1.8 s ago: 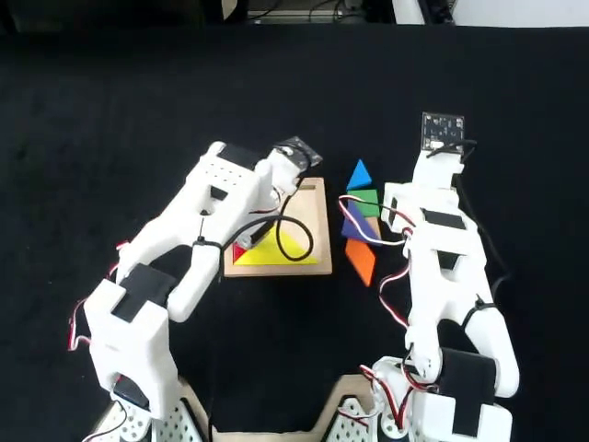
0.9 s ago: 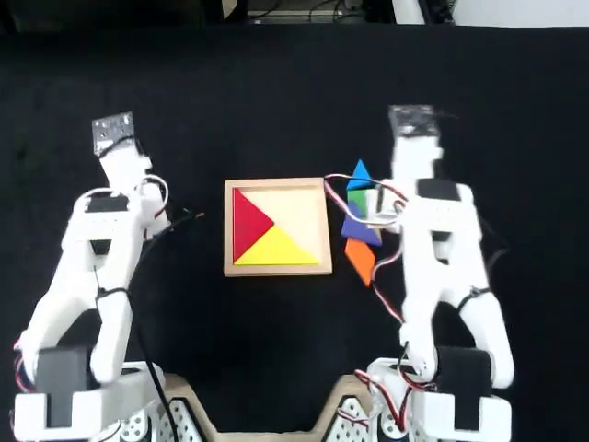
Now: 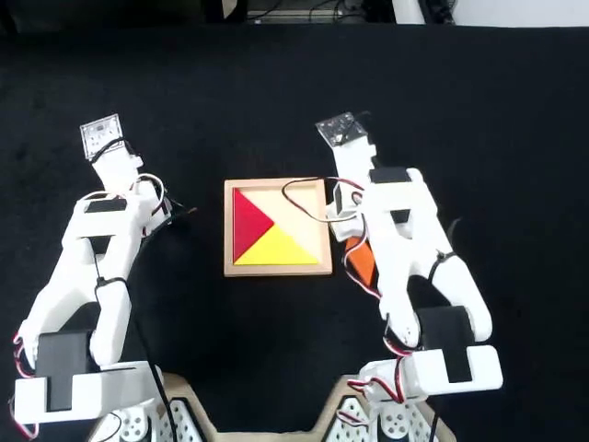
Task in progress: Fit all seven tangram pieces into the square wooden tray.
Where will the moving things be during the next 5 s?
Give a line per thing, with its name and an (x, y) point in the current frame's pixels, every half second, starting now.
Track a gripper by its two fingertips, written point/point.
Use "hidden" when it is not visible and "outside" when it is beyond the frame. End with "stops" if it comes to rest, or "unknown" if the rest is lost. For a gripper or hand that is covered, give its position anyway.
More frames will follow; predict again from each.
right gripper: (353, 220)/(378, 211) (353, 224)/(378, 210) (352, 228)/(372, 216) (349, 231)/(367, 217) (346, 234)/(361, 218) (343, 234)/(355, 217) (339, 227)/(347, 208) (334, 220)/(339, 200) (331, 216)/(335, 195) stops

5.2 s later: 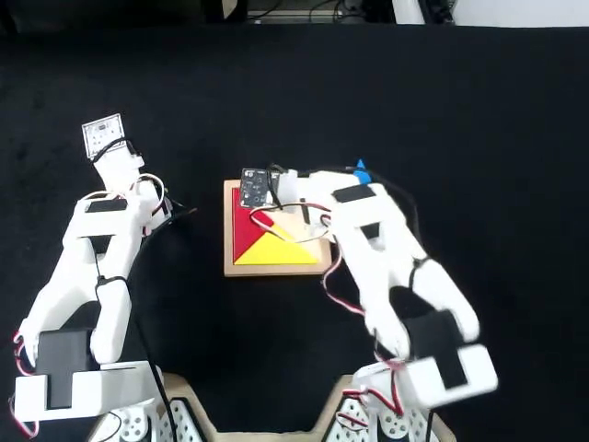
right gripper: (331, 215)/(334, 194) (328, 211)/(332, 190) (319, 208)/(325, 187) (308, 204)/(317, 185) (305, 205)/(317, 186) (333, 219)/(346, 202) (360, 234)/(375, 219) (366, 244)/(382, 227) (357, 246)/(379, 227) (357, 247)/(380, 227) (362, 250)/(385, 230)

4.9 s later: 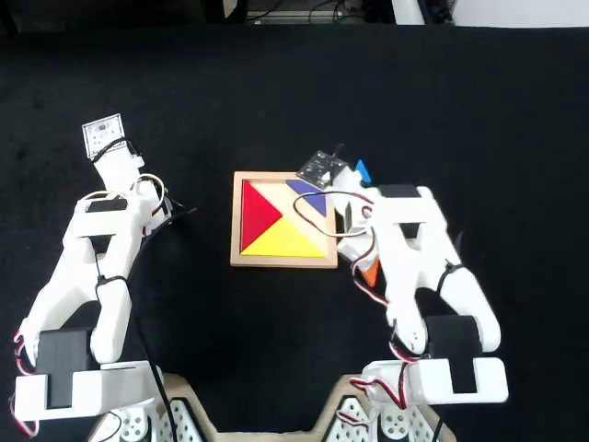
orange parallelogram: (367, 261) (378, 264) (390, 267) hidden hidden hidden hidden (383, 254) (377, 248) (383, 225) (393, 215)
right gripper: (360, 250)/(383, 229) (372, 254)/(393, 234) (385, 259)/(404, 239) (392, 265)/(411, 246) (397, 284)/(417, 264) (393, 280)/(412, 261) (387, 272)/(405, 252) (381, 264)/(399, 244) (378, 257)/(395, 238) (382, 235)/(401, 220) (388, 226)/(409, 215)

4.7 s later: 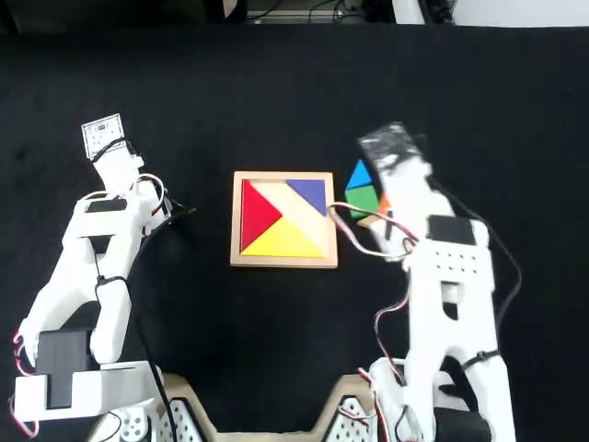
orange parallelogram: (391, 213) (395, 216) (398, 220) (393, 219) (386, 217) (379, 214) hidden hidden hidden (379, 182) (362, 186)
right gripper: (387, 225)/(407, 213) (389, 227)/(410, 216) (392, 230)/(413, 220) (386, 225)/(408, 216) (379, 218)/(400, 211) (372, 212)/(394, 206) (368, 208)/(390, 201) (368, 202)/(389, 195) (371, 196)/(392, 190) (373, 190)/(395, 185) (358, 192)/(379, 186)

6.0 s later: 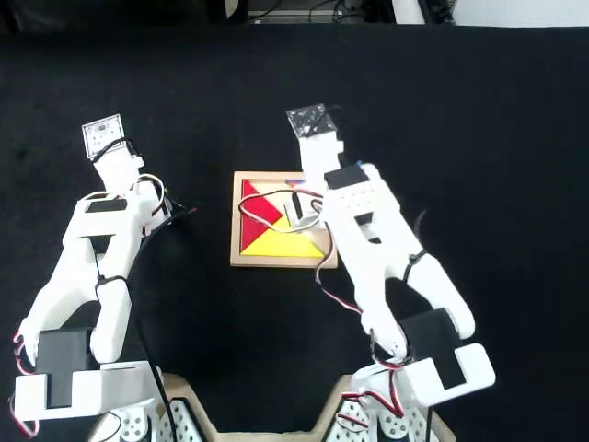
orange parallelogram: (306, 198) hidden hidden hidden hidden hidden hidden (312, 228) (315, 228) stops
right gripper: (303, 206)/(324, 200) (304, 216)/(325, 209) (305, 220)/(326, 213) (306, 222)/(327, 213) (302, 223)/(323, 213) (296, 220)/(318, 209) (295, 214)/(316, 202) (294, 207)/(314, 194) (300, 204)/(319, 192) (334, 194)/(351, 185) (370, 208)/(387, 201)

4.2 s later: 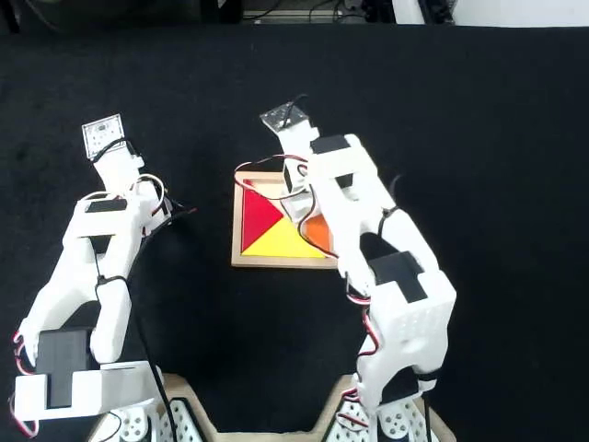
right gripper: (304, 204)/(322, 192) (353, 188)/(371, 181) (368, 210)/(386, 202) (364, 215)/(381, 203) (357, 216)/(374, 204) (352, 208)/(368, 196) (362, 214)/(378, 203) (398, 234)/(414, 226) (399, 231)/(417, 224) (381, 225)/(400, 221) (381, 227)/(400, 223)

